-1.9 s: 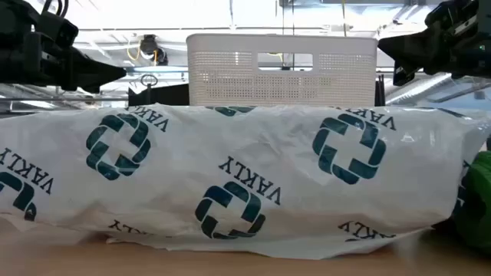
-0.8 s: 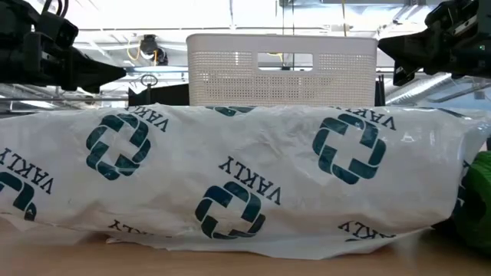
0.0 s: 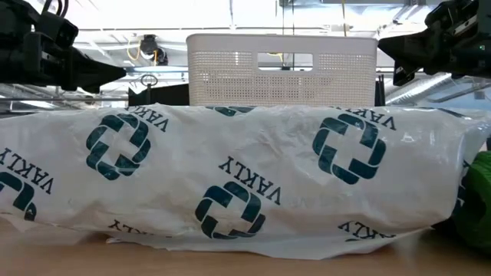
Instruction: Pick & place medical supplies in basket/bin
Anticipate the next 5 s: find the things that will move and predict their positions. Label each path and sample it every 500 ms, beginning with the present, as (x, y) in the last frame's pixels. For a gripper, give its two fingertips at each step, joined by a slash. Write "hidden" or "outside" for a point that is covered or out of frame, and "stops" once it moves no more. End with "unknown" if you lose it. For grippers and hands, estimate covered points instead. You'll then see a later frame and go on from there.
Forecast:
robot's left gripper: (124, 73)/(123, 73) (124, 73)/(123, 73) (124, 73)/(123, 73) (124, 73)/(123, 72) (124, 59)/(123, 58) (121, 42)/(120, 40) (119, 34)/(118, 33) (122, 41)/(121, 39) (124, 48)/(122, 46) stops
robot's right gripper: (378, 48)/(378, 48) (378, 48)/(378, 48) (379, 46)/(379, 46) (383, 26)/(383, 26) (384, 24)/(384, 24) (382, 29)/(382, 29) (389, 14)/(389, 14) outside outside (470, 50)/(427, 76) outside/(489, 107)

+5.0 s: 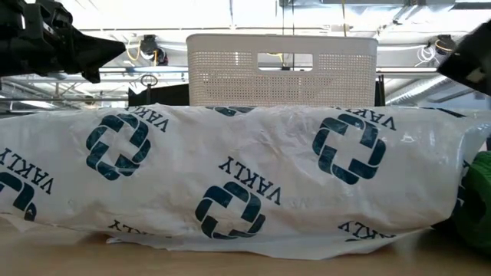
robot's left gripper: (124, 47)/(123, 46) (126, 52)/(125, 51) (126, 61)/(125, 60) (126, 61)/(125, 59) (126, 60)/(125, 59) (127, 60)/(126, 58) (126, 49)/(125, 47) (126, 49)/(125, 48) (127, 63)/(126, 62) stops
robot's right gripper: outside/(489, 107) outside/(469, 94) outside outside outside outside outside (259, 50)/(259, 52) (259, 129)/(259, 129) (267, 153)/(267, 153) (271, 148)/(271, 147)

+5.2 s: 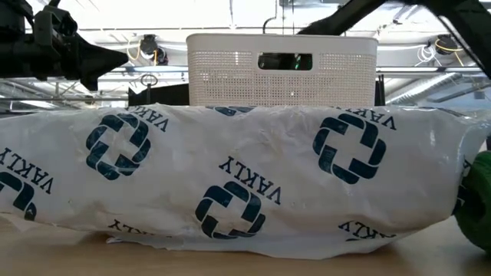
white VAKLY plastic package: (241, 176) (241, 176) (241, 176) (241, 176) (241, 176) (241, 176) (241, 176) (241, 176) (241, 176) (241, 176) (244, 166)
robot's left gripper: (127, 58)/(126, 57) (128, 57)/(128, 56) (126, 47)/(126, 46) (127, 53)/(127, 52) (129, 65)/(128, 64) (129, 75)/(129, 73) outside (163, 16)/(160, 14) (213, 86)/(205, 73) (222, 144)/(209, 135) (222, 177)/(209, 177)
robot's right gripper: (275, 136)/(276, 135) outside/(309, 2) outside outside (381, 17)/(381, 17) (396, 9)/(396, 9) (386, 12)/(386, 12) stops

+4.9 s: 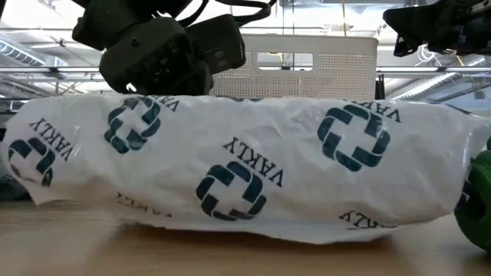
white VAKLY plastic package: (247, 165) (233, 170) (233, 176) stops
orange pill bottle with white cap: hidden hidden (207, 83) hidden (160, 17) (160, 27) (201, 33) hidden hidden hidden hidden
robot's left gripper: (223, 177)/(211, 176) (219, 169)/(208, 168) (231, 76)/(219, 64) outside outside (160, 34)/(159, 26) (203, 16)/(204, 6) (265, 66)/(268, 60) (269, 139)/(274, 136) (266, 142)/(270, 139) (278, 81)/(282, 77)

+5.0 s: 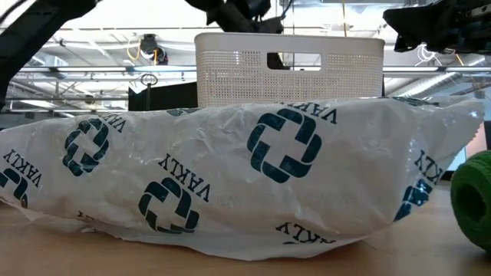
robot's left gripper: (278, 81)/(282, 77) (290, 133)/(294, 130) (289, 162)/(293, 160) (289, 154)/(295, 150) (273, 66)/(278, 58) (286, 112)/(290, 109) (286, 155)/(291, 154) (275, 151)/(277, 158) (280, 123)/(281, 130) (213, 8)/(209, 2) outside

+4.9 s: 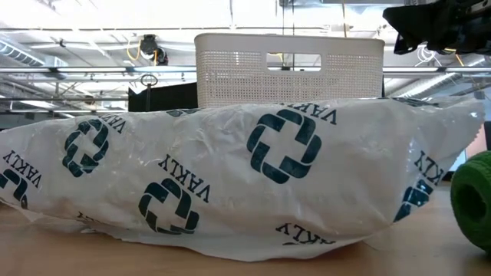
robot's left gripper: outside (139, 25)/(139, 24) (133, 54)/(133, 54) (133, 44)/(133, 44) (134, 45)/(132, 44) stops
robot's right gripper: (386, 12)/(386, 12) (382, 19)/(382, 19) (383, 12)/(383, 12) outside outside/(301, 8) (354, 112)/(337, 120) (358, 173)/(344, 168) (356, 176)/(346, 171) (349, 41)/(337, 48) outside outside

